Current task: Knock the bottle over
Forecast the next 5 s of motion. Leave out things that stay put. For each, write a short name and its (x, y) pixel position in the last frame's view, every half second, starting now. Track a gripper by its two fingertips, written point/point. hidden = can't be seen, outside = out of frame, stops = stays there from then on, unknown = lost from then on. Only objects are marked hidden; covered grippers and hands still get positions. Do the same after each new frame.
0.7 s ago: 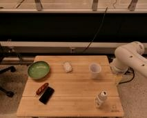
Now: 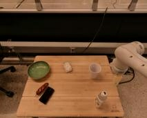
robot's right gripper: (113, 85)/(109, 69) (113, 85)/(109, 69) (114, 85)/(110, 71) (114, 84)/(112, 77) (115, 85)/(114, 84) (115, 88)/(114, 87) (114, 92)/(113, 91) (112, 94)/(111, 93) (110, 95)/(109, 94) (108, 95)/(107, 94) (106, 96)/(106, 94)

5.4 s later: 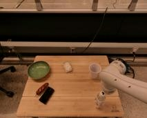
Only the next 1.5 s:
white plastic bottle: (100, 100) (99, 100) (100, 99) (100, 109)
robot's right gripper: (104, 94)/(104, 93) (102, 93)/(102, 92) (100, 92)/(99, 91) (102, 99)/(101, 98)

